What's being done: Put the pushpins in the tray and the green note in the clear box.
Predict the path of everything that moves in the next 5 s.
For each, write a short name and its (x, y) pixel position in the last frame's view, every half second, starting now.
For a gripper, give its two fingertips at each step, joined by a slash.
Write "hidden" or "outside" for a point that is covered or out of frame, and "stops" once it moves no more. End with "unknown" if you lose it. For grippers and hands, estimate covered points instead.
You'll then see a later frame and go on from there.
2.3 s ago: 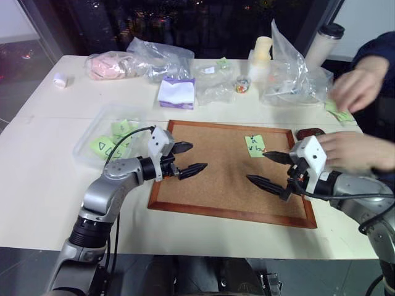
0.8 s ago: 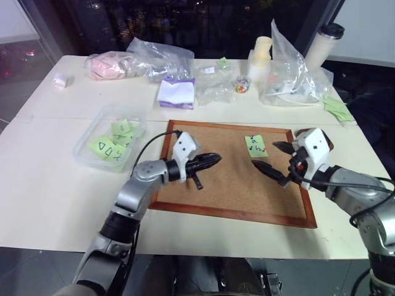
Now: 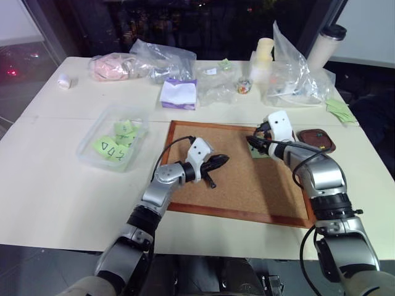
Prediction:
blue pushpin: hidden (253, 138) (256, 134) (296, 130) (321, 134) (316, 136) hidden (318, 138) (317, 138) (317, 138) hidden
red pushpin: hidden hidden (266, 150) (265, 152) (264, 152) (264, 152) hidden hidden hidden (263, 152) (283, 147)
right gripper: (257, 132)/(246, 137) (255, 135)/(249, 138) (256, 132)/(254, 134) (296, 129)/(294, 130) (323, 132)/(317, 134) (319, 133)/(306, 135) (290, 139)/(274, 143) (263, 149)/(256, 151) (271, 148)/(258, 153) (264, 150)/(261, 152) (284, 145)/(281, 147)

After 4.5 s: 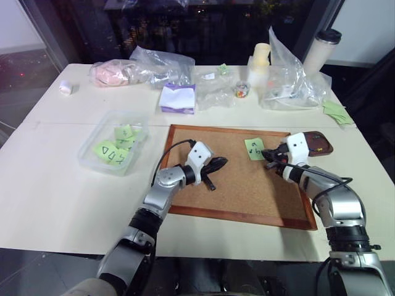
green note marked a b: (256, 149) (256, 149) (257, 149) (257, 149) (257, 149) (257, 149) (257, 149) (261, 140) (262, 137) (257, 139) (251, 142)
blue pushpin: (317, 138) hidden hidden hidden hidden (318, 138) (318, 138) (318, 138) (321, 136) (325, 136) (327, 137)
red pushpin: (263, 152) (283, 147) (303, 141) (315, 142) (314, 145) (314, 148) (314, 149) (314, 149) (316, 148) (320, 148) (322, 149)
black pushpin: (250, 151) (251, 151) (251, 151) (252, 151) (252, 151) (252, 151) (251, 151) (255, 143) (255, 141) (249, 143) (250, 140)
left gripper: (226, 158)/(228, 160) (227, 158)/(228, 160) (227, 158)/(229, 160) (227, 158)/(229, 160) (227, 158)/(229, 160) (227, 158)/(229, 160) (227, 158)/(229, 160) (227, 158)/(229, 160) (222, 150)/(230, 154) (230, 137)/(238, 139) (240, 133)/(244, 134)
right gripper: (264, 150)/(261, 152) (284, 145)/(281, 147) (304, 139)/(301, 141) (315, 136)/(305, 137) (290, 138)/(276, 142) (264, 141)/(247, 147) (254, 146)/(245, 150) (255, 141)/(253, 142) (255, 139)/(253, 141) (249, 142)/(247, 143) (250, 138)/(248, 140)

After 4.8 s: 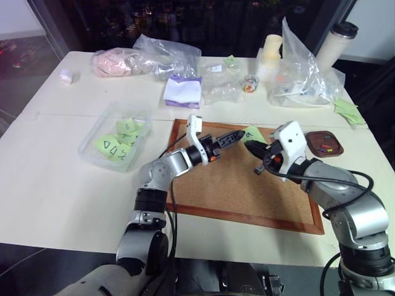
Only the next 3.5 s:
green note marked a b: (254, 139) (247, 145) (239, 152) (231, 159) (222, 166) (203, 165) (146, 116) (112, 128)
blue pushpin: (327, 137) hidden hidden hidden (319, 134) hidden (317, 133) (320, 134)
red pushpin: (322, 149) hidden hidden hidden (315, 146) (313, 145) hidden (315, 146)
black pushpin: (246, 144) (254, 134) (275, 117) hidden hidden hidden (338, 146) (340, 147)
left gripper: (240, 131)/(245, 132) (239, 136)/(242, 137) (237, 144)/(239, 145) (230, 150)/(232, 152) (223, 157)/(224, 158) (205, 157)/(206, 158) (146, 107)/(147, 109) (101, 126)/(118, 131)
right gripper: (246, 142)/(244, 144) (255, 132)/(253, 134) (275, 115)/(273, 117) (296, 123)/(292, 126) (317, 131)/(311, 135) (308, 131)/(283, 137) (254, 144)/(237, 163) (246, 148)/(230, 169)

